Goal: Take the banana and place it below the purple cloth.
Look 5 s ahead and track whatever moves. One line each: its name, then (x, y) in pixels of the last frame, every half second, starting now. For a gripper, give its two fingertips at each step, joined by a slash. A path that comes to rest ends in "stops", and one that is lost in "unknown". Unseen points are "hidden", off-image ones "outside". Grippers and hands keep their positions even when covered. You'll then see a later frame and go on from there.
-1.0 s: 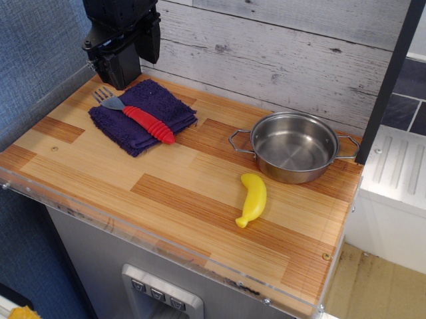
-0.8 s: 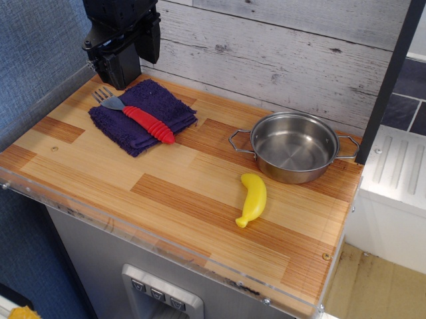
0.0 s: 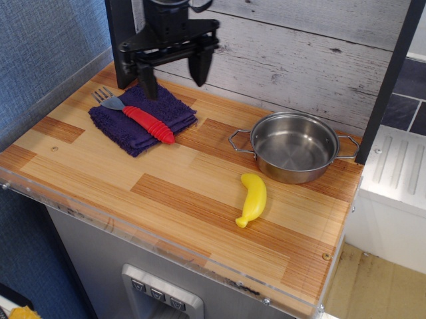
yellow toy banana: (254, 199) (254, 199) (254, 199) (248, 196) (243, 193) (233, 190) (228, 188) (237, 155) (249, 96) (200, 71) (131, 66)
black robot gripper: (152, 98)/(200, 85) (186, 139)/(238, 137) (220, 182)/(276, 194) (213, 195)/(265, 208) (208, 201)/(258, 216) (214, 200)/(246, 210) (216, 201)/(238, 207) (223, 171)/(247, 176) (234, 114)/(260, 117) (190, 89)/(216, 86) (129, 82)/(152, 73)

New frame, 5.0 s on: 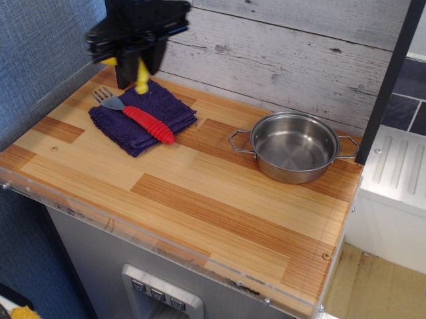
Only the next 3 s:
yellow toy banana: (131, 66) (95, 108) (89, 154) (86, 156) stops
black robot gripper: (129, 82)/(152, 73) (99, 121)/(120, 114) (94, 166)/(112, 158) (91, 169)/(112, 159) (82, 173)/(122, 154) (84, 127)/(130, 108) (97, 92)/(146, 72)

